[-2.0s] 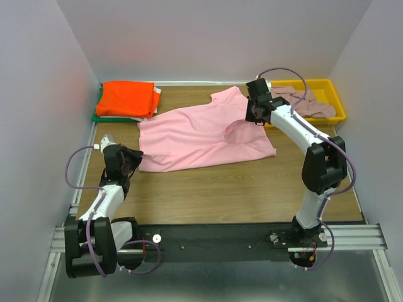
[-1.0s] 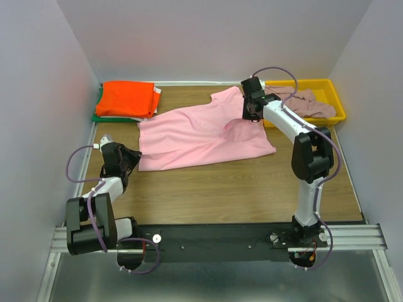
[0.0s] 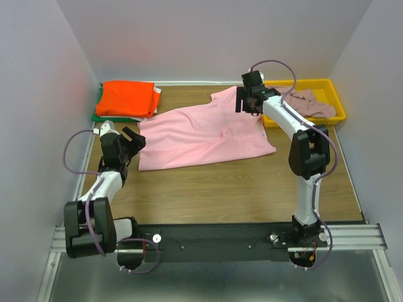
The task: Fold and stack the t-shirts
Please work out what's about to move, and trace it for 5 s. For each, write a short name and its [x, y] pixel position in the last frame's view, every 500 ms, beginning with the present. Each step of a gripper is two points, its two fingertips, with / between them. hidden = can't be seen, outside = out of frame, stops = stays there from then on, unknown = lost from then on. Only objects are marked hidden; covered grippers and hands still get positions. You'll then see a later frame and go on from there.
pink t-shirt: [209, 135] [209, 135] [210, 137] [212, 145] [215, 156] [215, 160] [213, 161] [212, 166] [212, 171] stops
robot's left gripper: [132, 146]/[144, 137] [149, 142]/[162, 136] [158, 151]/[171, 146] [157, 149]/[170, 144] [150, 151]/[164, 146] [157, 144]/[172, 139] [153, 138]/[168, 132] [144, 139]/[160, 133] [145, 135]/[161, 130] stops
robot's right gripper: [239, 111]/[256, 111] [232, 137]/[248, 138] [233, 147]/[248, 147] [239, 161]/[254, 162] [245, 177]/[261, 180] [229, 165]/[245, 166] [222, 177]/[238, 176] [221, 187]/[236, 187] [220, 194]/[236, 194] [206, 184]/[223, 181] [176, 188]/[191, 180]

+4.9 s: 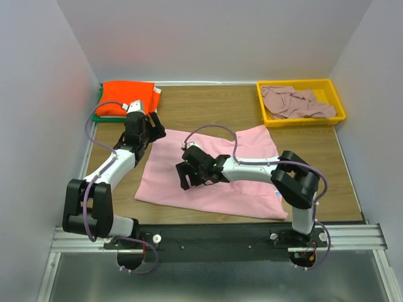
pink t-shirt: [213, 174] [209, 176] [209, 178] [209, 180] [209, 180] [208, 179] [208, 178] [208, 178] [208, 177] [213, 152] [212, 147]
robot's left gripper: [147, 133]/[163, 128] [147, 134]/[162, 129] [143, 138]/[158, 133] [141, 143]/[149, 140] [142, 142]/[148, 141] [145, 140]/[146, 139] [146, 139]/[146, 139] [146, 139]/[146, 139] [146, 139]/[146, 139] [149, 117]/[149, 117] [150, 117]/[150, 117]
robot's right gripper: [181, 186]/[196, 179] [172, 194]/[186, 185] [173, 201]/[187, 193] [190, 169]/[208, 163] [217, 145]/[236, 143] [243, 124]/[260, 126] [246, 124]/[259, 125] [248, 126]/[256, 127] [252, 127]/[252, 127] [256, 95]/[256, 95] [260, 102]/[260, 102]

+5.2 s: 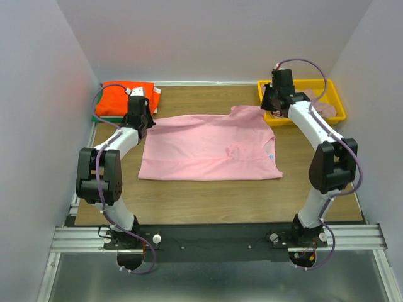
pink t-shirt: [212, 147] [210, 155] [209, 157] [209, 157] [209, 156] [209, 156] [205, 152] [202, 150] [202, 150] [202, 150] [205, 152]
robot's left gripper: [148, 119]/[148, 119] [145, 127]/[145, 127] [140, 133]/[142, 132] [136, 133]/[151, 127] [167, 133]/[181, 130] [167, 146]/[180, 143] [164, 154]/[178, 151] [166, 154]/[179, 149] [170, 146]/[184, 142] [178, 157]/[192, 154] [196, 170]/[210, 167]
robot's right gripper: [263, 106]/[263, 106] [269, 131]/[269, 131] [269, 146]/[270, 146] [261, 146]/[276, 149] [244, 149]/[258, 150] [240, 147]/[254, 149] [232, 132]/[246, 133] [227, 126]/[242, 126] [222, 131]/[237, 130] [221, 138]/[236, 138] [218, 129]/[233, 128]

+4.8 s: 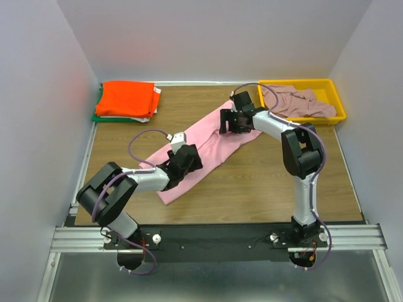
pink t-shirt: [200, 151] [211, 155] [215, 156] stops
robot's left gripper: [187, 163]/[200, 160] [215, 181]/[229, 180] [215, 183]/[229, 181] [204, 192]/[218, 191] [220, 202]/[235, 203] [214, 200]/[228, 200] [192, 212]/[204, 211] [191, 215]/[202, 213] [192, 215]/[202, 213] [193, 215]/[200, 214] [196, 215]/[196, 215]
robot's right gripper: [220, 133]/[234, 133] [216, 124]/[230, 123] [218, 124]/[234, 122] [223, 146]/[238, 145] [219, 143]/[233, 143] [225, 141]/[240, 141] [238, 190]/[252, 192] [245, 211]/[257, 213] [247, 214]/[252, 215] [247, 214]/[248, 214] [247, 213]/[247, 213]

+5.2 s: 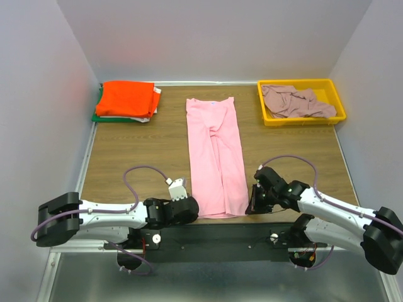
pink t-shirt: [217, 158] [215, 148] [214, 141] [214, 135] [214, 128] [214, 121] stops
robot's left gripper: [197, 215]/[197, 215] [196, 191]/[196, 191] [195, 171]/[195, 171] [193, 146]/[193, 146] [193, 133]/[193, 133] [186, 121]/[197, 120] [181, 134]/[193, 134] [185, 147]/[196, 147] [188, 150]/[198, 149] [190, 155]/[198, 155] [196, 154]/[196, 154]
robot's right gripper: [246, 212]/[246, 212] [241, 190]/[241, 190] [239, 165]/[239, 165] [233, 139]/[233, 139] [233, 127]/[233, 127] [224, 116]/[239, 117] [229, 125]/[243, 125] [237, 143]/[246, 144] [239, 148]/[242, 149] stops

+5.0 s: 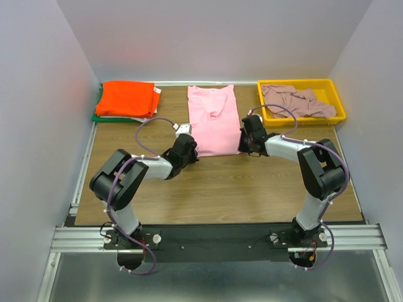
pink t-shirt: [214, 122] [215, 132] [218, 152] [221, 160] [222, 156] [222, 150] [220, 137] [220, 137] [220, 137] [221, 137] [223, 139]
robot's left gripper: [196, 154]/[196, 154] [194, 156]/[194, 156] [198, 172]/[198, 172] [202, 183]/[202, 183] [207, 174]/[207, 174] [204, 157]/[204, 157] [183, 122]/[197, 119] [190, 138]/[203, 136] [198, 139]/[211, 137] [198, 137]/[210, 135] [201, 137]/[204, 136]
robot's right gripper: [239, 148]/[239, 148] [244, 153]/[244, 153] [246, 169]/[246, 169] [257, 164]/[257, 164] [256, 148]/[256, 148] [252, 131]/[252, 131] [232, 101]/[248, 103] [232, 120]/[246, 120] [237, 118]/[251, 119] [233, 120]/[243, 120] [240, 128]/[240, 128]

